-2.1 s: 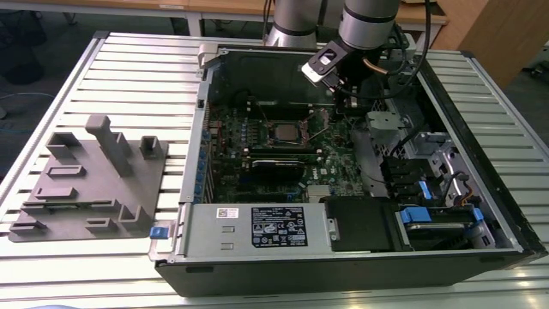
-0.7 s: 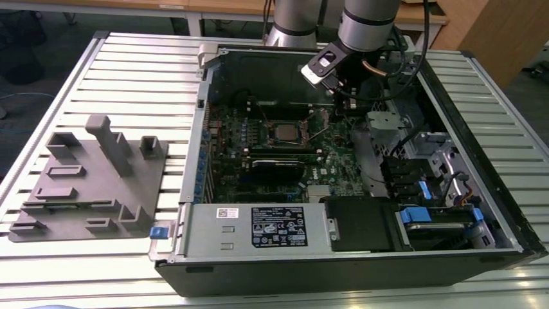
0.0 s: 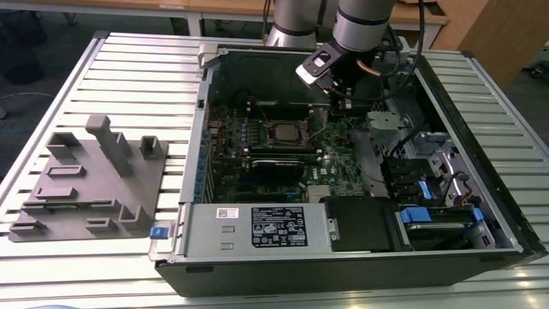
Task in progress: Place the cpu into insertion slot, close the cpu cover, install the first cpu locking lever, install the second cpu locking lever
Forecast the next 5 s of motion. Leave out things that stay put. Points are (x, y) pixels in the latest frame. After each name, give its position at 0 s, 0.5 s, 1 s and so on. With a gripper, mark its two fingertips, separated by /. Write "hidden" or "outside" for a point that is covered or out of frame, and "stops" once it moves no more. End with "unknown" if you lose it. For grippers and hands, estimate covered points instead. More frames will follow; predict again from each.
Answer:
gripper: (331, 123)/(331, 123) (325, 123)/(325, 123) (317, 122)/(317, 122) (312, 122)/(312, 122) stops

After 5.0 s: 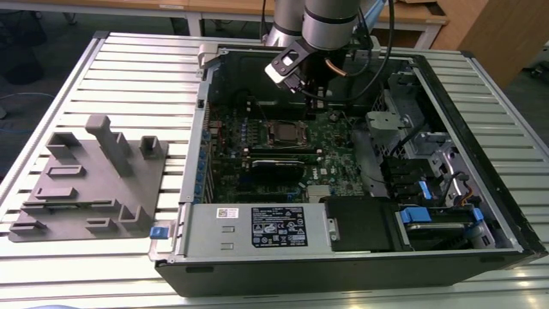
gripper: (309, 122)/(309, 122) (309, 122)/(309, 122) (308, 122)/(308, 122) (306, 123)/(306, 122) (301, 123)/(301, 123) (298, 126)/(298, 125) (296, 128)/(296, 127) stops

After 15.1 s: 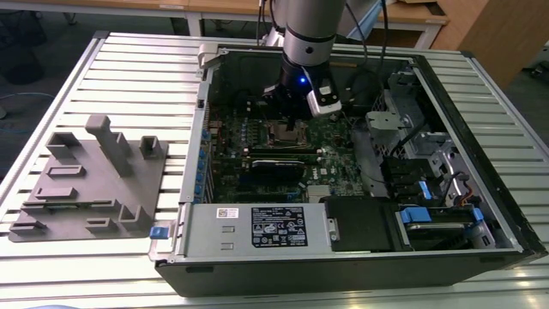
metal cpu locking lever: (297, 134) (296, 134) (295, 135) (294, 136) (293, 136) (292, 137) (291, 138) stops
gripper: (290, 130)/(290, 130) (293, 130)/(293, 130) (290, 131)/(290, 131) (286, 131)/(286, 131) (283, 131)/(282, 131) (282, 131)/(282, 131) (280, 131)/(280, 131) (277, 132)/(277, 131) stops

